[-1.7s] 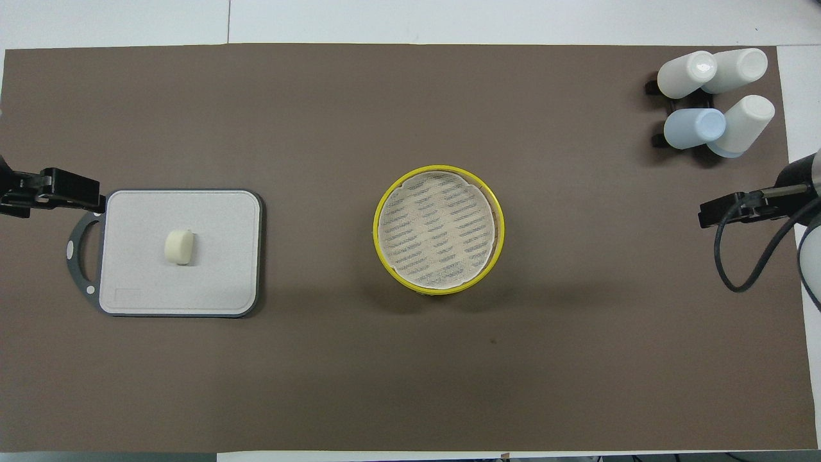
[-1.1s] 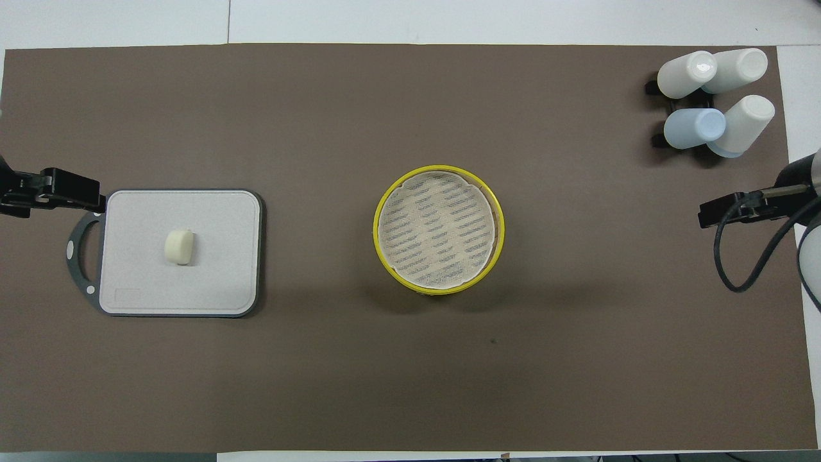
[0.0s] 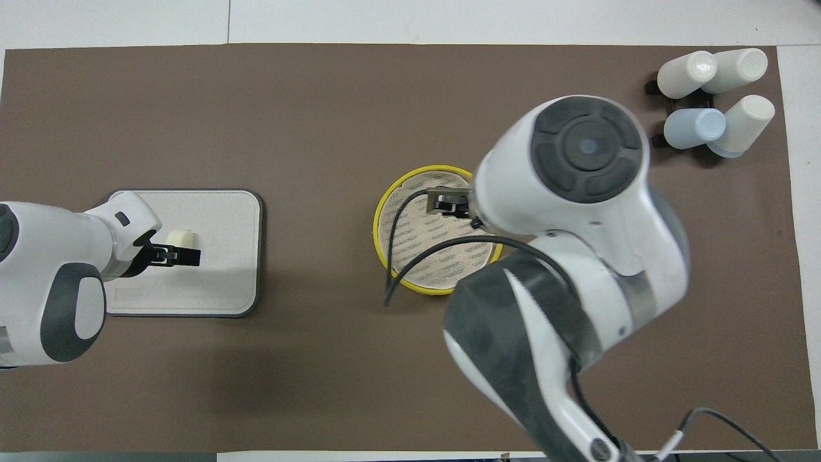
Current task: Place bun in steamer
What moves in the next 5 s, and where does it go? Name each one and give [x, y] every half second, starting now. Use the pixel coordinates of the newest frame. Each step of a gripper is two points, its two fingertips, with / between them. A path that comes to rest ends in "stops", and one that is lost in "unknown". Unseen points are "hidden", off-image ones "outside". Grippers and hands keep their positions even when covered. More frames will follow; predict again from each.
white bun: [181, 246] [181, 246] [182, 246] [176, 238] [157, 219] [157, 209] [213, 211] [331, 218] hidden hidden hidden
yellow-rimmed woven steamer lid: [439, 230] [439, 230] [439, 230] [439, 230] [439, 229] [462, 207] [554, 157] [684, 132] [708, 139] [699, 144] [694, 144]
robot's left gripper: [192, 256]/[144, 253] [203, 249]/[158, 244] [194, 248]/[176, 245] [185, 241]/[175, 240] [155, 212]/[146, 212] [163, 204]/[153, 205] [192, 202]/[182, 204] [374, 217]/[365, 219] [432, 236]/[424, 238] [452, 242]/[428, 247] [449, 224]/[404, 238]
robot's right gripper: [506, 215]/[445, 209] [427, 215]/[371, 211] [404, 214]/[351, 212] [388, 217]/[356, 215] [386, 219]/[357, 218] [376, 220]/[372, 220] [502, 136]/[497, 136] [634, 112]/[629, 112] [654, 122]/[649, 122] [644, 130]/[640, 129] [641, 130]/[637, 130]

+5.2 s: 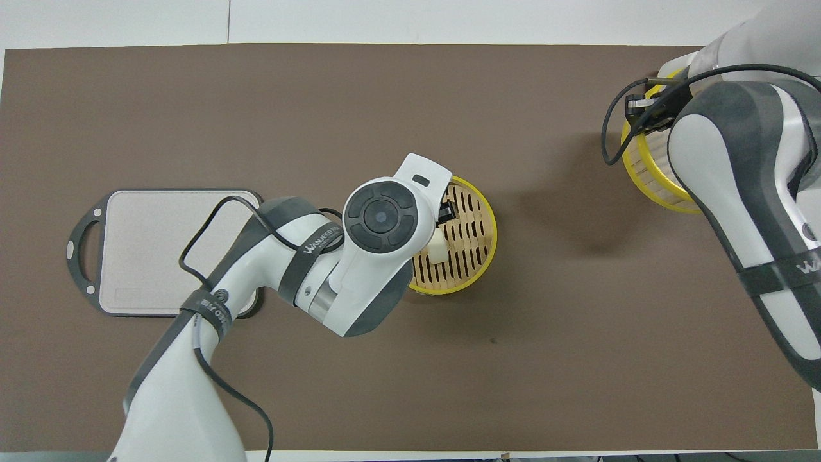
yellow-rimmed woven steamer lid: [691, 144] [557, 169] [492, 193] [444, 213] [441, 222] [440, 223] [435, 228] stops
robot's left gripper: [438, 216]/[391, 232] [326, 182]/[274, 211] [156, 190]/[93, 212] [90, 230]/[20, 239] [91, 239]/[20, 241] [88, 240]/[16, 238] [84, 238]/[12, 237] stops
robot's right gripper: [636, 130]/[632, 130] [497, 157]/[493, 156] [389, 211]/[384, 210] [376, 202]/[371, 201] [378, 207]/[374, 206] [377, 209]/[373, 208] [370, 221]/[366, 220] [371, 220]/[367, 219] [373, 218]/[369, 217] stops

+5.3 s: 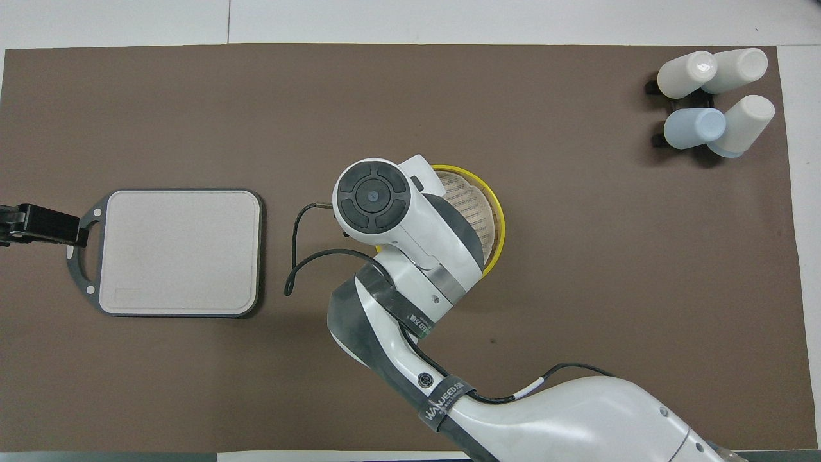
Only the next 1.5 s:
robot's right gripper: [391, 221]/[369, 217] [526, 180]/[461, 180] [747, 147]/[679, 157] [763, 172]/[699, 177]

